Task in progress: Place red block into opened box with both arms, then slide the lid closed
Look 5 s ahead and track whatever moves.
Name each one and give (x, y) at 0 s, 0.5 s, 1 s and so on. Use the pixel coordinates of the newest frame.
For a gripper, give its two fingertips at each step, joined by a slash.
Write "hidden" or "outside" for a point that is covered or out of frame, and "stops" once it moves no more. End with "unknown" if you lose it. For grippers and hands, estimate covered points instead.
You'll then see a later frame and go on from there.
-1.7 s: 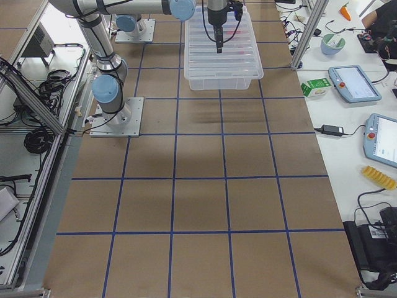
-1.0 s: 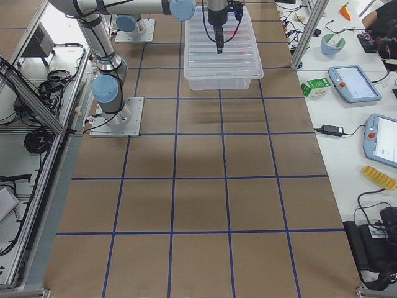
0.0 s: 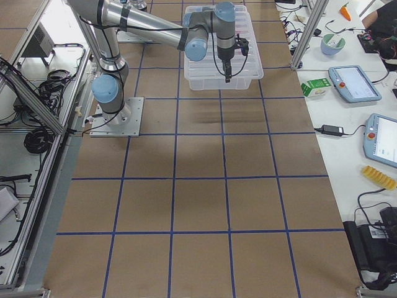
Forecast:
clear ribbed plastic lid: (222, 42) (222, 47) (223, 51) (223, 57) (223, 63) stops
black robot gripper: (228, 83)/(228, 79) (228, 91)/(228, 88) (228, 99)/(228, 96) (229, 107)/(229, 104) (230, 115)/(230, 112) (229, 112)/(229, 109) (221, 95)/(221, 92) (218, 71)/(218, 68) (225, 49)/(225, 46) (228, 52)/(228, 49) (231, 60)/(231, 57)

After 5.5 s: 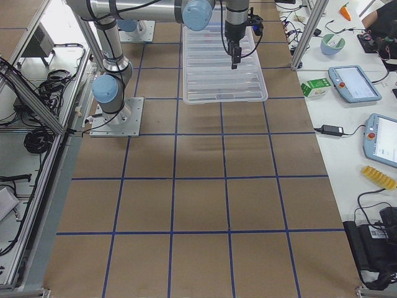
clear ribbed plastic lid: (223, 64) (223, 64) (223, 64) (223, 64) (223, 63) (223, 61) (221, 53) (220, 45) (219, 42) (219, 39) (219, 38)
black robot gripper: (234, 69)/(234, 66) (234, 73)/(234, 70) (234, 77)/(234, 74) (232, 90)/(232, 87) (229, 107)/(230, 104) (227, 118)/(227, 114) (226, 106)/(227, 103) (225, 94)/(226, 91) (227, 88)/(227, 85) (228, 83)/(228, 79) (226, 64)/(226, 61)

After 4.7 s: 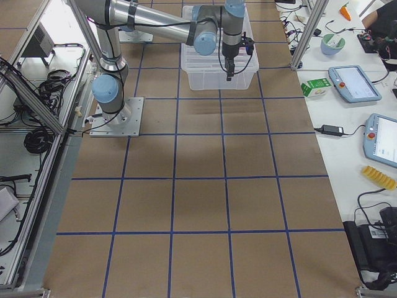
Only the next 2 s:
black robot gripper: (229, 81)/(229, 78) (224, 56)/(224, 53) (222, 45)/(222, 42) (221, 43)/(221, 40) (220, 41)/(220, 39)

